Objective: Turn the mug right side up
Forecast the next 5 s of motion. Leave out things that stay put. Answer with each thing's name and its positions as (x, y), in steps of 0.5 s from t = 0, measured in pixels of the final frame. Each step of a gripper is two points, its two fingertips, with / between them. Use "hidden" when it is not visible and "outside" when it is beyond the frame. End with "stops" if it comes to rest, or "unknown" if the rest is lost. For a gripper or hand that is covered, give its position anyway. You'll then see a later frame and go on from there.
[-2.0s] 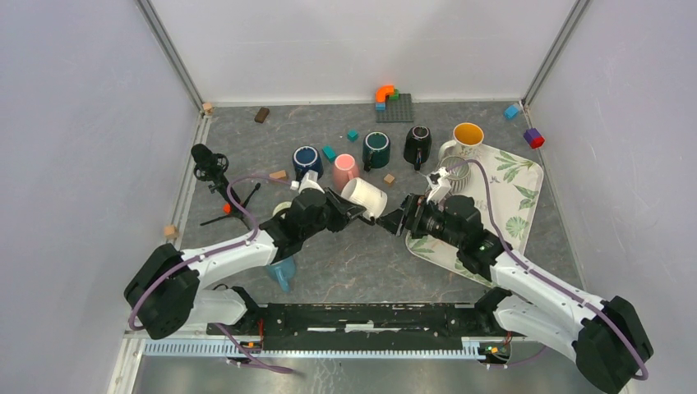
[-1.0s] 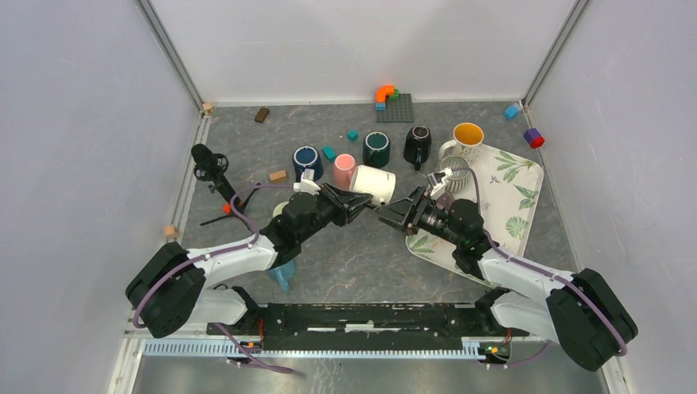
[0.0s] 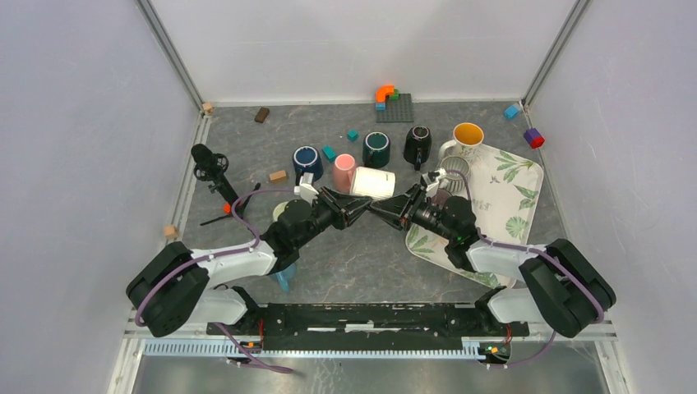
white mug with black handle: (372, 184) (365, 182) (378, 174) (395, 159) (447, 154) (507, 150) (510, 158) (500, 162) (499, 156) stops
robot's left gripper: (371, 201)/(371, 198) (367, 202)/(368, 199) (365, 214)/(371, 203) (360, 204)/(378, 194) (353, 204)/(376, 203) (356, 212)/(378, 214) stops
robot's right gripper: (371, 204)/(372, 209) (369, 201)/(370, 203) (379, 195)/(381, 195) (398, 179)/(401, 180) (447, 173)/(451, 174) (500, 170)/(504, 172) (500, 176)/(504, 177) (492, 175)/(496, 177) (494, 168)/(497, 169) (488, 163)/(496, 165) (488, 158)/(510, 165)

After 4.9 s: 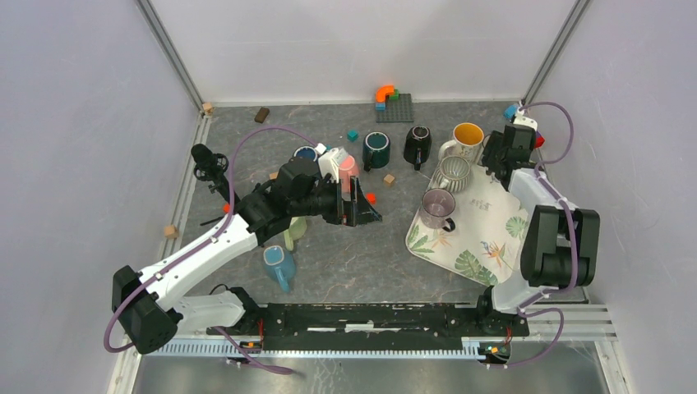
light blue flower mug: (279, 264) (279, 264) (279, 264) (279, 264) (280, 263) (281, 261) (294, 267) (326, 260) (348, 215) (357, 175) (372, 156)
robot's left gripper: (359, 214)/(380, 217) (328, 211)/(355, 211) (276, 246)/(307, 240) (266, 280)/(294, 268) (278, 279)/(289, 273) (283, 272)/(287, 271) (292, 280)/(296, 279) (326, 276)/(330, 275) (349, 228)/(353, 227) (361, 181)/(364, 181) (375, 173)/(377, 173)
robot's right gripper: (488, 158)/(507, 165) (479, 162)/(511, 172) (442, 175)/(473, 177) (443, 173)/(474, 174) (444, 173)/(475, 175) (445, 174)/(476, 175) (445, 174)/(476, 175) (444, 175)/(475, 177) (422, 180)/(446, 179) (397, 190)/(407, 182) (384, 192)/(383, 186)

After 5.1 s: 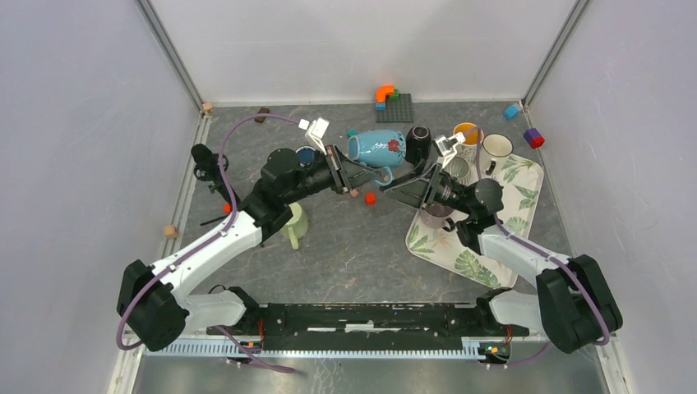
light blue flower mug: (377, 150) (380, 147) (381, 148) (383, 148) (380, 148) (397, 138) (440, 130) (518, 138) (540, 154) (535, 162) (533, 163)
robot's left gripper: (378, 172)/(380, 172) (382, 169)/(384, 169) (382, 171)/(384, 171) (381, 171)/(382, 171) (378, 169)/(387, 170) (368, 177)/(382, 180) (366, 191)/(380, 195) (371, 202)/(385, 207) (369, 209)/(383, 214) stops
robot's right gripper: (383, 192)/(380, 187) (382, 181)/(378, 180) (380, 178)/(377, 177) (378, 179)/(377, 178) (377, 176)/(377, 176) (391, 165)/(393, 164) (433, 154)/(437, 155) (500, 160)/(504, 162) (521, 177)/(524, 179) (513, 188)/(516, 190) (514, 194)/(517, 196)

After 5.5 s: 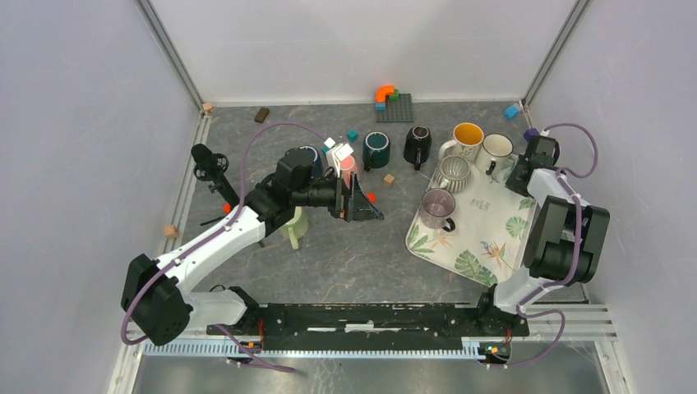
light green mug: (291, 220) (291, 220) (291, 220) (291, 220) (291, 220) (291, 220) (292, 220) (297, 217) (301, 213) (317, 192) (350, 158)
robot's left gripper: (369, 211)/(383, 216) (369, 213)/(383, 218) (369, 213)/(383, 218) (328, 209)/(353, 210) (278, 229)/(309, 226) (279, 236)/(305, 234) (286, 230)/(303, 228) (286, 230)/(297, 228) (295, 227)/(298, 226) (312, 206)/(315, 205) (346, 176)/(348, 176)
robot's right gripper: (515, 188)/(518, 190) (507, 184)/(519, 189) (509, 173)/(535, 185) (474, 171)/(505, 178) (435, 178)/(463, 180) (423, 178)/(449, 176) (422, 176)/(447, 174) (421, 176)/(446, 174) (421, 176)/(445, 174) (405, 177)/(426, 173) (374, 190)/(387, 182)

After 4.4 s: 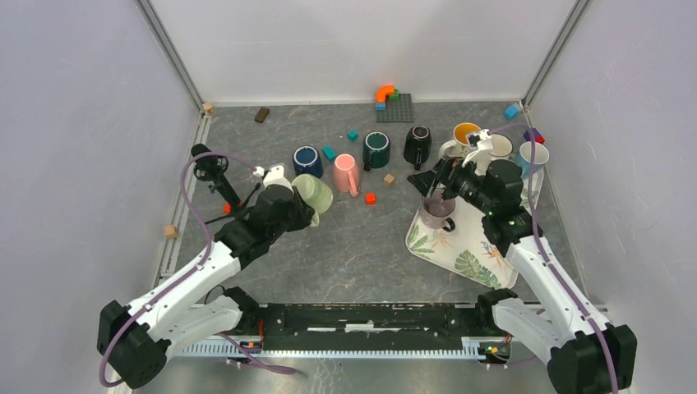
light green mug: (313, 196) (347, 160) (367, 146) (373, 143) (375, 144) (374, 148) (379, 150) (410, 149) (472, 157) (490, 172) (493, 182)
robot's left gripper: (309, 210)/(311, 209) (343, 178)/(345, 178) (361, 166)/(363, 166) (368, 163)/(369, 163) (370, 165)/(371, 165) (368, 164)/(372, 165) (364, 169)/(376, 168) (350, 173)/(368, 175) (350, 182)/(369, 187) (357, 195)/(374, 201) (357, 197)/(374, 205)
robot's right gripper: (409, 176)/(430, 173) (377, 188)/(391, 180) (363, 187)/(369, 181) (364, 180)/(363, 175) (362, 176)/(361, 174) (362, 177)/(362, 176) (370, 180)/(372, 179) (401, 176)/(404, 176) (465, 183)/(469, 184) (485, 196)/(490, 197) (484, 208)/(488, 209)

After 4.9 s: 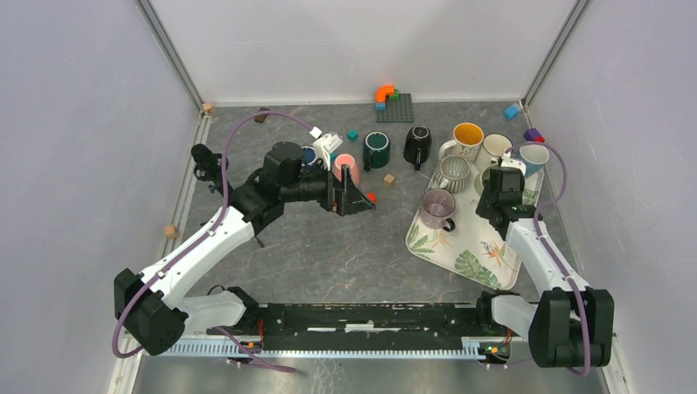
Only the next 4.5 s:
robot's left gripper: (357, 197)/(374, 205) (358, 197)/(374, 206) (358, 198)/(374, 206) (358, 198)/(374, 207) (348, 196)/(369, 202) (322, 192)/(351, 192) (328, 182)/(357, 180) (325, 183)/(351, 180) (330, 186)/(344, 185) (334, 180)/(345, 181)
robot's right gripper: (485, 207)/(489, 208) (481, 214)/(485, 216) (480, 209)/(484, 210) (478, 197)/(490, 200) (473, 186)/(502, 191) (454, 176)/(484, 179) (443, 173)/(471, 175) (440, 176)/(467, 177) stops

